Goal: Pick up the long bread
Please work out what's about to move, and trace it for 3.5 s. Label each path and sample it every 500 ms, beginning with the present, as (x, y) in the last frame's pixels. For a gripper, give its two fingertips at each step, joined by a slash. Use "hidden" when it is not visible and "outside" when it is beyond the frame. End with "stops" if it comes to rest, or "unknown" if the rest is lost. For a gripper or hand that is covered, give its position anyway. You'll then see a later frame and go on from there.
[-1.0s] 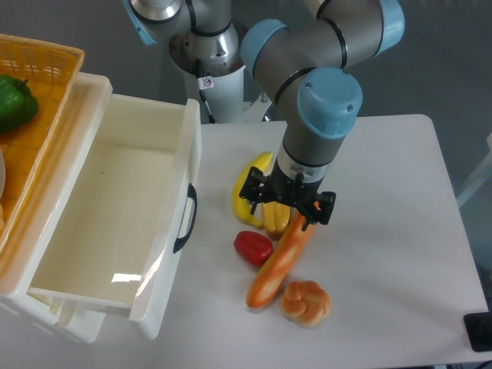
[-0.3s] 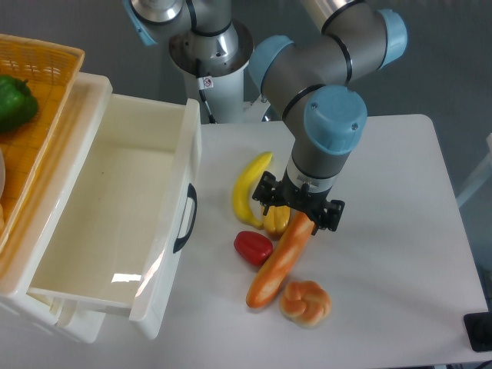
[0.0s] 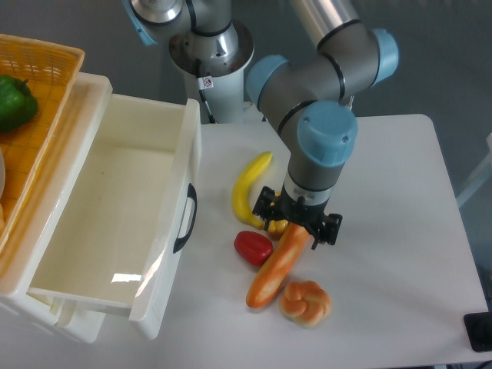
gripper: (312, 241)/(269, 224) (311, 261)/(271, 245) (311, 257)/(275, 234) (308, 255)/(274, 233) (306, 258)/(272, 236) (296, 255)/(277, 243) (289, 252)/(289, 252) (292, 250)/(292, 250)

